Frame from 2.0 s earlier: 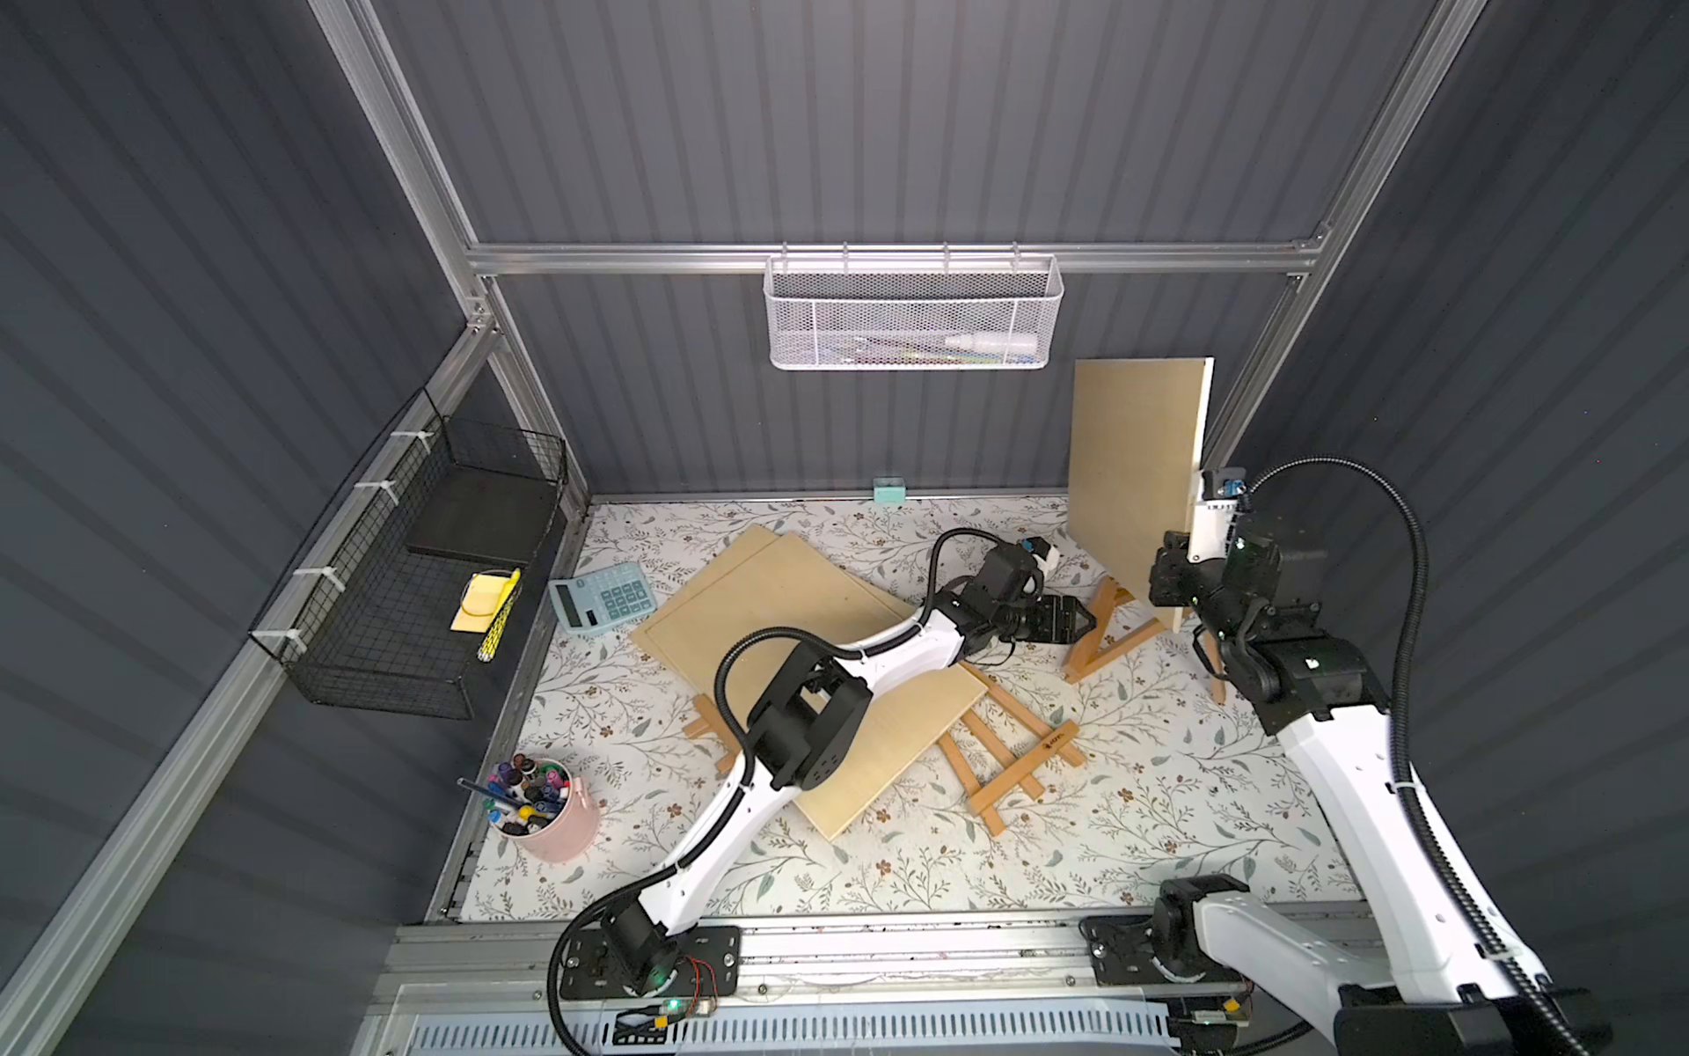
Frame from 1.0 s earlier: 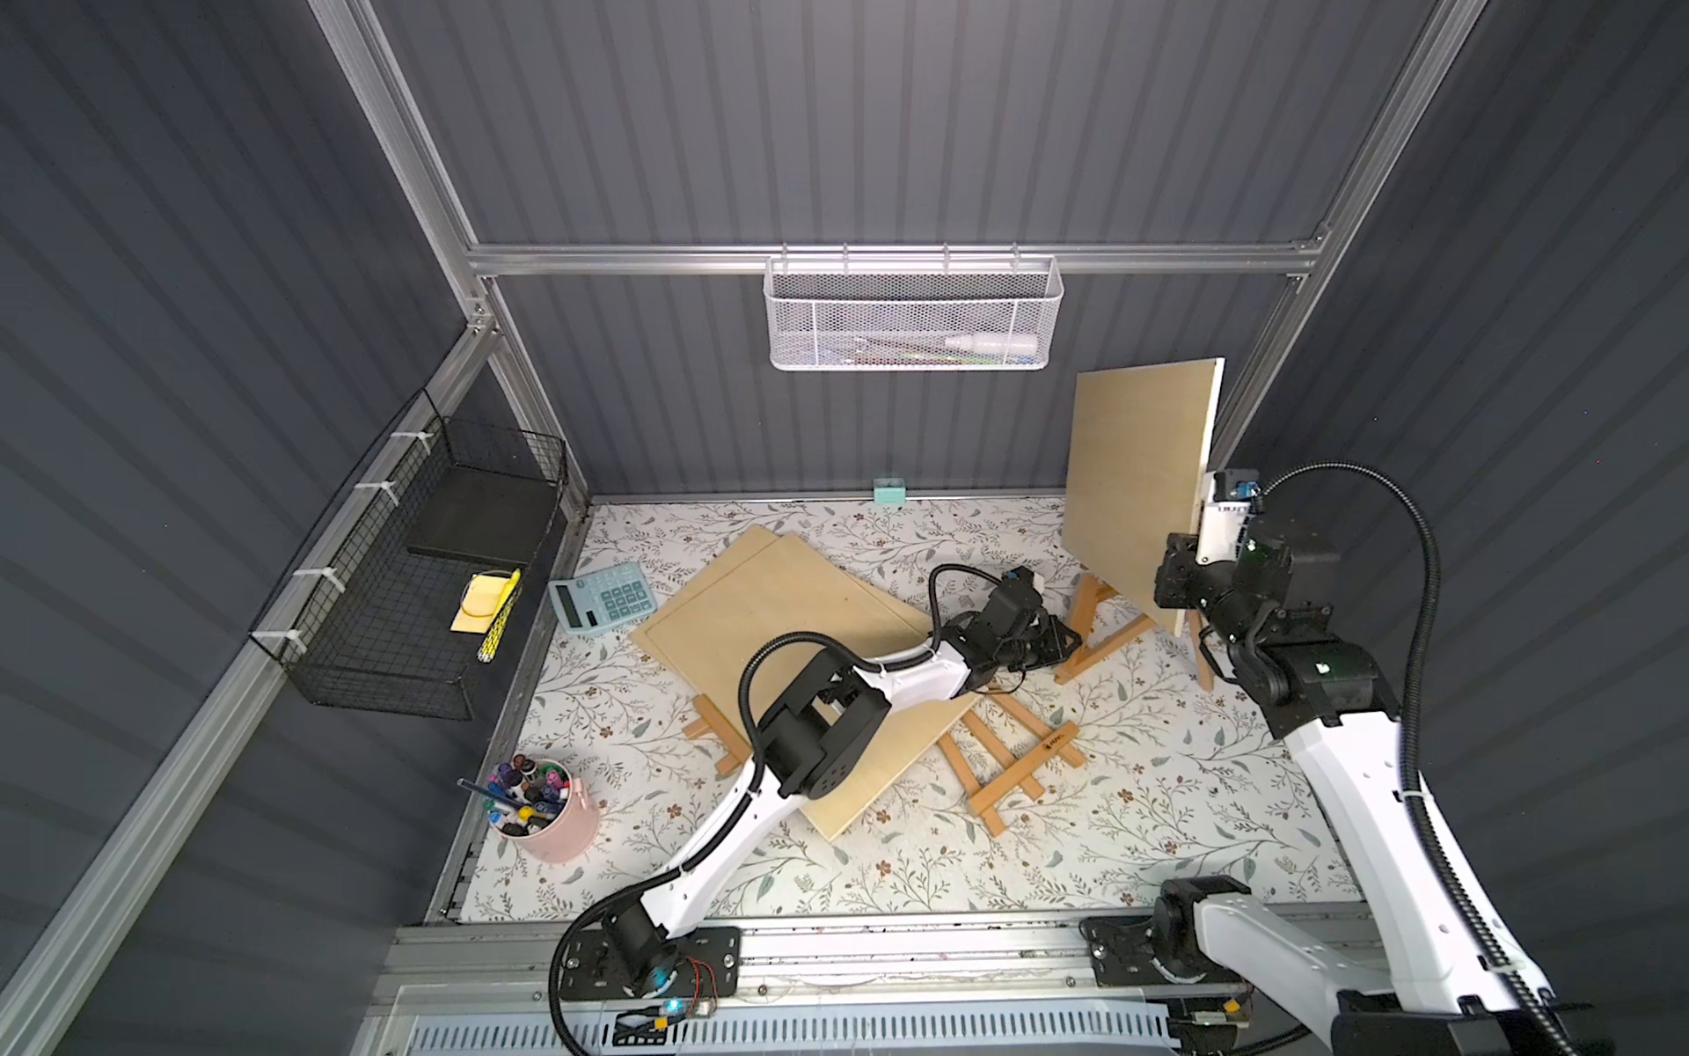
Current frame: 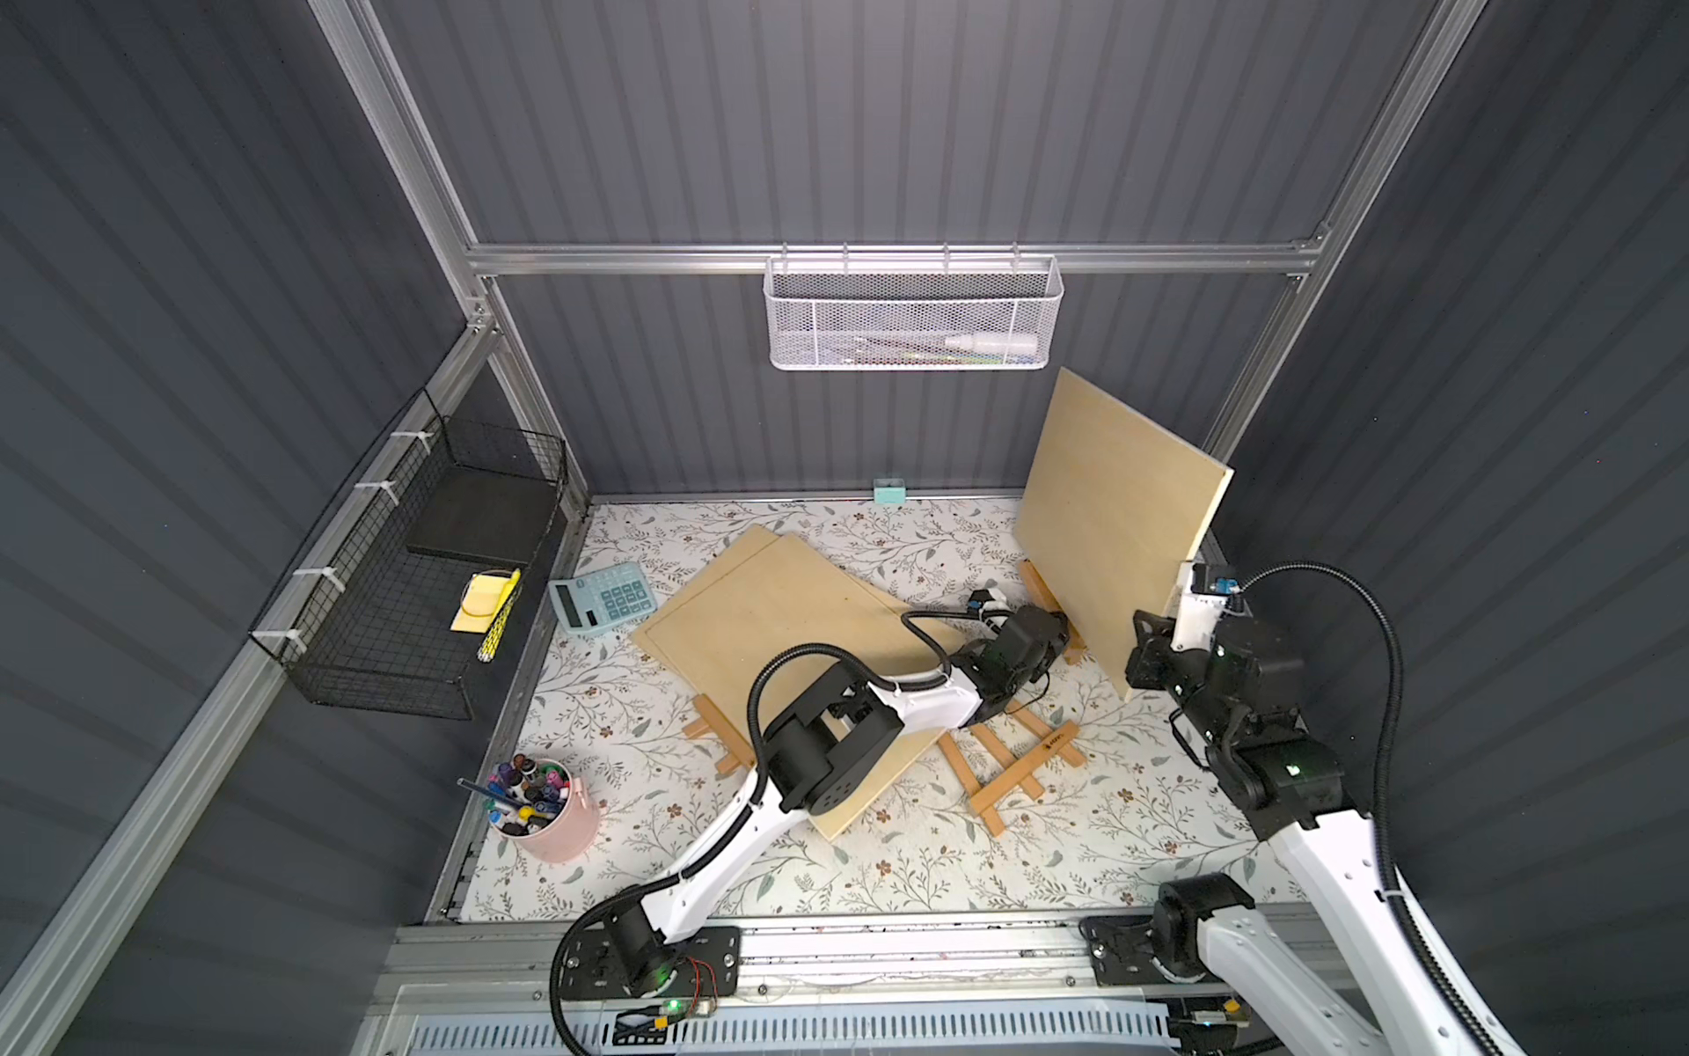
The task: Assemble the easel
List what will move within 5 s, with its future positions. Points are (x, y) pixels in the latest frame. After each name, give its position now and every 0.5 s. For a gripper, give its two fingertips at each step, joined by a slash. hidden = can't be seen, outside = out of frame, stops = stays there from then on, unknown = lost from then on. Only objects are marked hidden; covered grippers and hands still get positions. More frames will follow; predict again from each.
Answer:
plywood board: (1111, 528) (1116, 536) (1124, 539) (1133, 541) (1146, 549) (1148, 549) (1148, 549) (1148, 549) (1151, 549) (1168, 546) (1183, 544)
small wooden easel: (1090, 586) (1090, 591) (1093, 591) (1096, 592) (1101, 594) (1103, 594) (1103, 594) (1103, 594) (1105, 593) (1117, 591) (1129, 589)
robot's left gripper: (1050, 620)/(1056, 612) (1034, 634)/(1045, 621) (1012, 638)/(1041, 604) (995, 641)/(1034, 608) (999, 639)/(1040, 608) (964, 576)/(1025, 560) (858, 594)/(920, 579) (763, 617)/(828, 597) (743, 630)/(807, 608) stops
robot's right gripper: (1140, 614)/(1145, 614) (1140, 634)/(1144, 635) (1135, 641)/(1139, 642) (1139, 649)/(1148, 652) (1148, 694)/(1196, 713) (1157, 686)/(1230, 723) (997, 644)/(1065, 639) (966, 634)/(1023, 643) (984, 613)/(1040, 624) (995, 595)/(1049, 605) (1011, 590)/(1065, 601)

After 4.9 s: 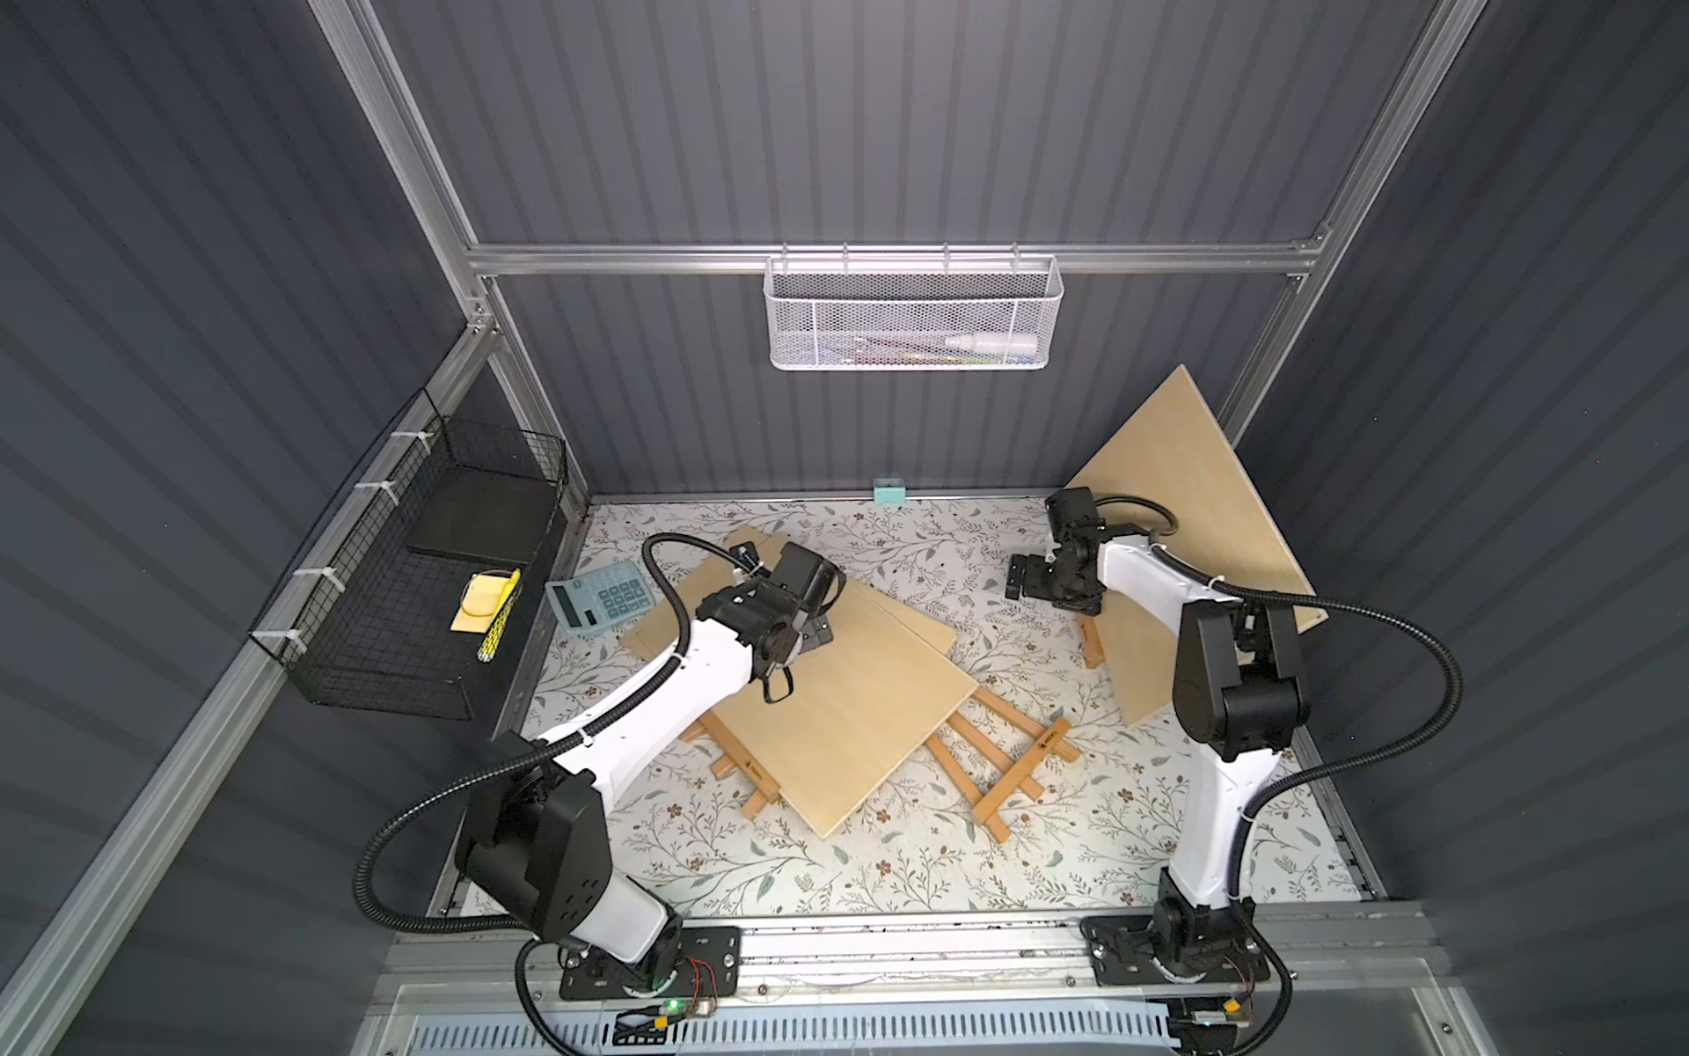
plywood board: (802, 673) (802, 673) (802, 673) (802, 673) (802, 673) (797, 668) (783, 656) (769, 644) stops
small wooden easel: (984, 742) (984, 742) (984, 742) (984, 742) (984, 742) (984, 742) (994, 730) (1003, 717) (1022, 679) (1037, 602) (1027, 568)
robot's left gripper: (739, 643)/(802, 621) (741, 645)/(804, 622) (726, 671)/(787, 645) (809, 660)/(874, 657) (880, 698)/(935, 735) (847, 707)/(900, 746) (795, 702)/(853, 724) (853, 649)/(919, 658) (921, 615)/(987, 618) (889, 603)/(957, 604) (830, 611)/(899, 610)
robot's right gripper: (1011, 590)/(1065, 601) (991, 545)/(1054, 546) (950, 648)/(997, 650) (978, 682)/(1032, 683) (1003, 674)/(1062, 681) (983, 696)/(1037, 688) (969, 699)/(1013, 691) (982, 699)/(992, 697) (1059, 666)/(1070, 667) (1071, 589)/(1082, 591) (1057, 549)/(1069, 548)

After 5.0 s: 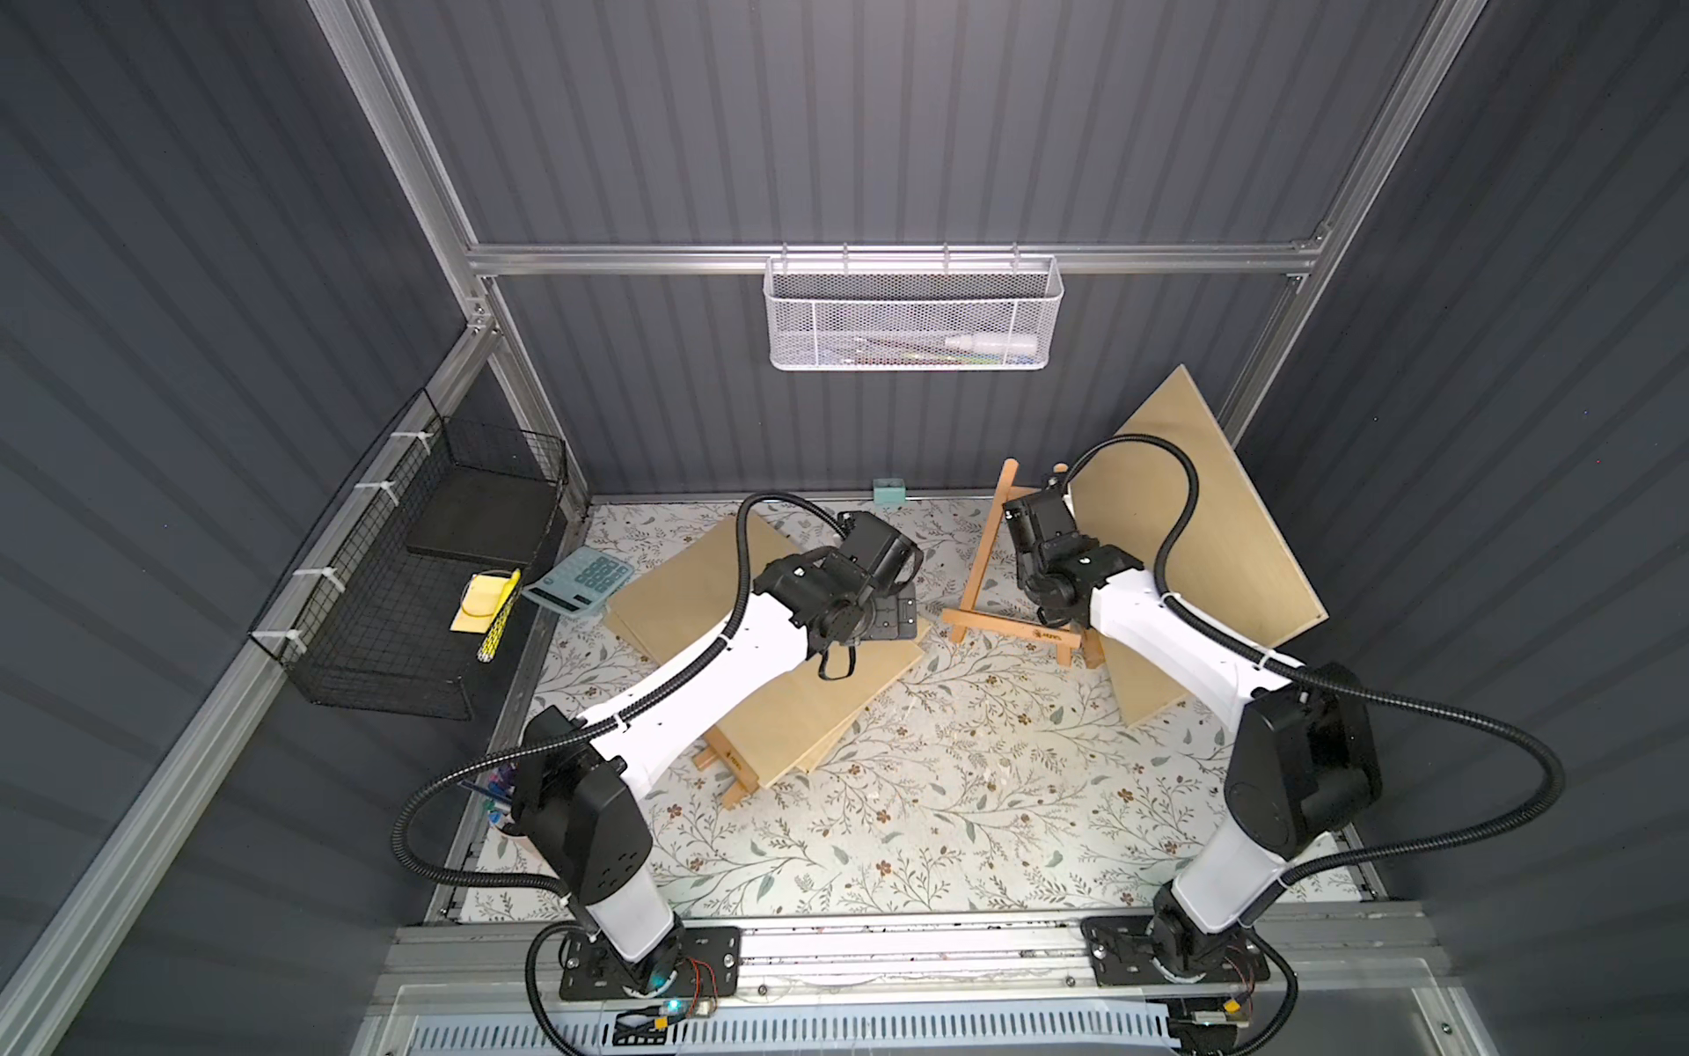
small wooden easel: (1027, 568) (1027, 562) (1021, 566) (1019, 568) (995, 554) stops
robot's left gripper: (830, 611)/(899, 610) (826, 620)/(895, 621) (824, 621)/(892, 620) (821, 624)/(889, 621) (752, 670)/(818, 657) (748, 684)/(810, 670) (744, 694)/(804, 677) (747, 694)/(807, 675) (748, 685)/(808, 665) (748, 681)/(807, 657) (752, 666)/(809, 640)
robot's right gripper: (1057, 549)/(1069, 548) (1060, 549)/(1070, 551) (1025, 595)/(1062, 609) (1023, 639)/(1063, 657) (964, 653)/(999, 668) (921, 655)/(953, 663) (894, 651)/(919, 659) (891, 646)/(912, 656) (898, 644)/(918, 653) (874, 639)/(888, 648) (870, 632)/(872, 634)

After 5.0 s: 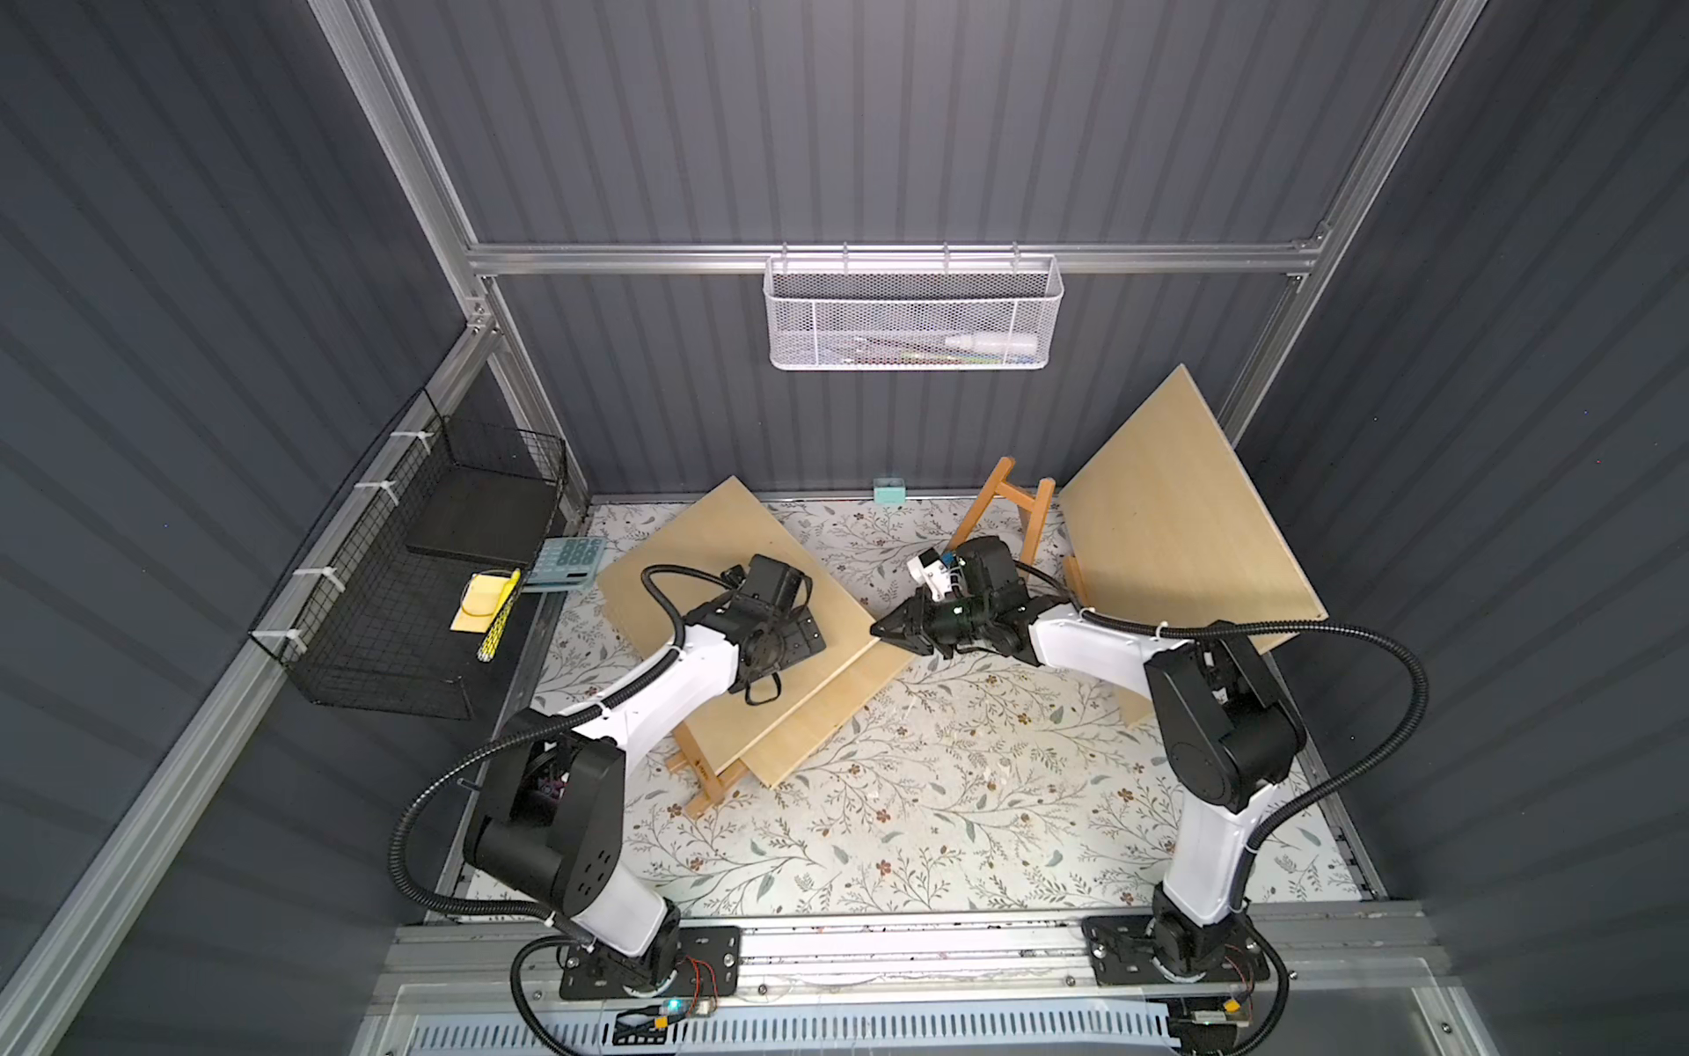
plywood board: (736, 618) (744, 612) (752, 618) (760, 618) (791, 605) (823, 591) (835, 574) (839, 560) (861, 551) (889, 536) (899, 518)
robot's left gripper: (752, 666)/(809, 640) (770, 607)/(830, 580) (782, 579)/(842, 548) (752, 614)/(811, 578) (770, 626)/(798, 607) (827, 596)/(831, 592) (843, 585)/(847, 582) (848, 576)/(852, 572) (861, 543)/(894, 510) (822, 535)/(859, 502) (804, 550)/(841, 517)
robot's right gripper: (870, 632)/(872, 634) (875, 602)/(878, 601) (874, 611)/(877, 608) (861, 630)/(864, 624) (869, 668)/(871, 662) (865, 710)/(879, 667) (862, 712)/(884, 650) (888, 673)/(906, 639) (946, 603)/(948, 600) (969, 554)/(971, 552) (970, 507)/(972, 504)

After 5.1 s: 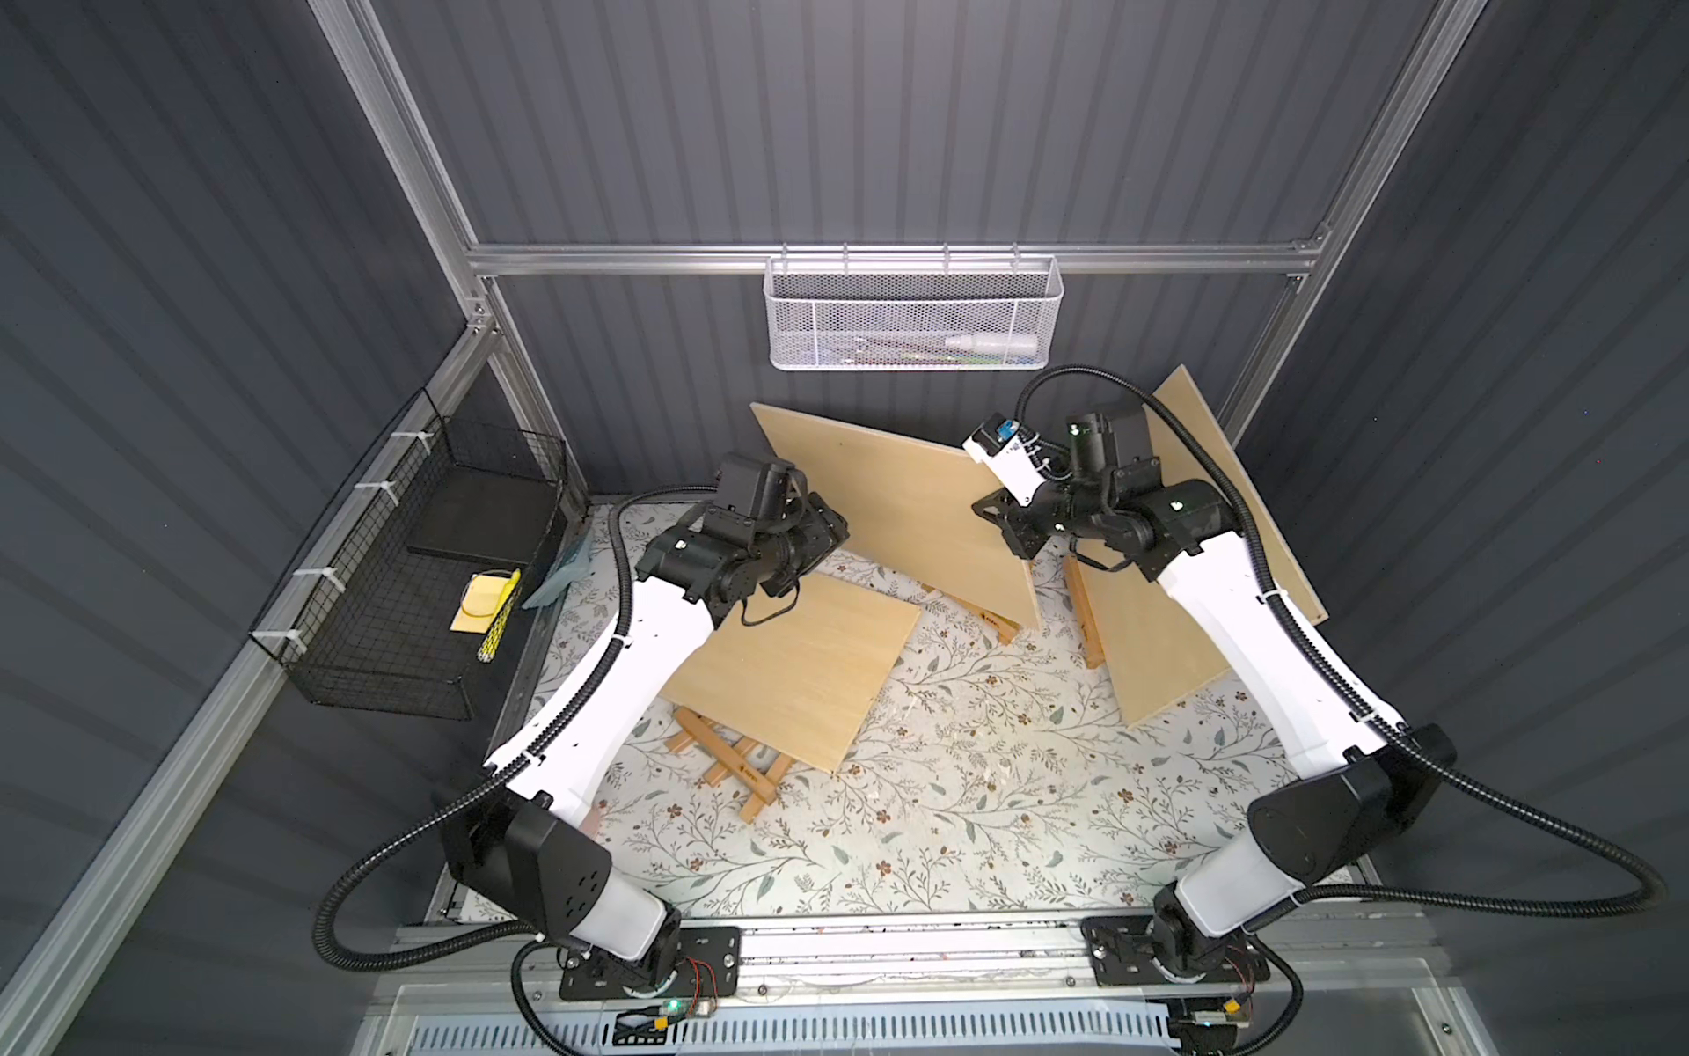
plywood board: (900, 515) (937, 507) (950, 507) (950, 507) (954, 506) (949, 502) (944, 501) (935, 498) (923, 499) (930, 508) (952, 519)
robot's right gripper: (976, 504)/(978, 501) (1011, 499)/(1013, 496) (1022, 491)/(1025, 488) (1030, 499)/(1032, 497) (1045, 515)/(1047, 513) (1040, 521)/(1043, 519) (1043, 524)/(1046, 521) (1042, 524)/(1044, 522) (988, 522)/(991, 521) (997, 532)/(1000, 531) (1010, 542)/(1013, 541)

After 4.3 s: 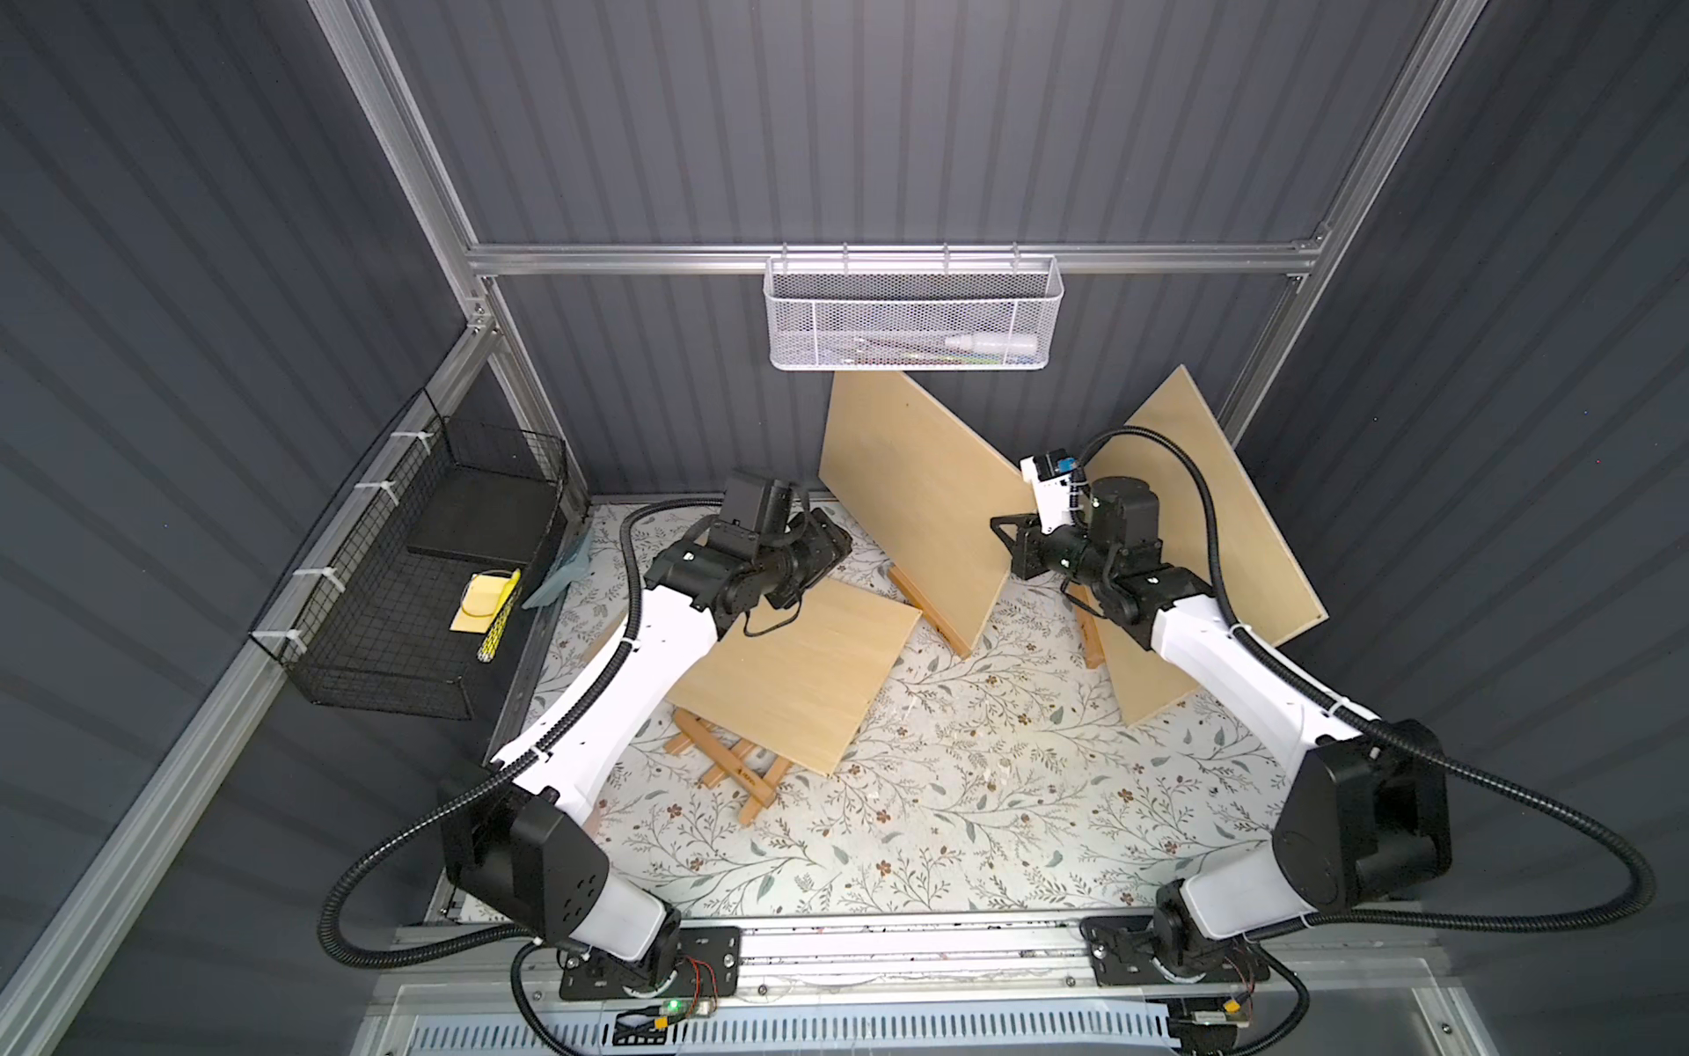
plywood board: (921, 504) (943, 515) (965, 525) (987, 536) (990, 539) (994, 539) (1002, 538) (1009, 536) (1016, 534) (1014, 529) (1007, 522)
small wooden easel: (963, 560) (970, 572) (977, 584) (984, 597) (988, 602) (992, 602) (1001, 599) (1006, 587) (1011, 575) (1008, 566) (999, 559)
robot's left gripper: (810, 567)/(845, 536) (811, 567)/(845, 536) (832, 585)/(868, 557) (872, 622)/(909, 599) (911, 649)/(942, 633) (934, 659)/(952, 648) (950, 642)/(959, 636) (956, 620)/(964, 614) (951, 599)/(959, 593) (948, 584)/(955, 578) (920, 587)/(945, 565)
robot's right gripper: (993, 528)/(996, 527) (1000, 534)/(1003, 533) (1024, 554)/(1027, 553) (1050, 590)/(1053, 591) (1050, 601)/(1053, 602) (1050, 602)/(1053, 602) (1054, 598)/(1057, 598) (1060, 590)/(1064, 591) (1060, 599)/(1064, 599) (1057, 597)/(1061, 598) (1050, 582)/(1054, 582)

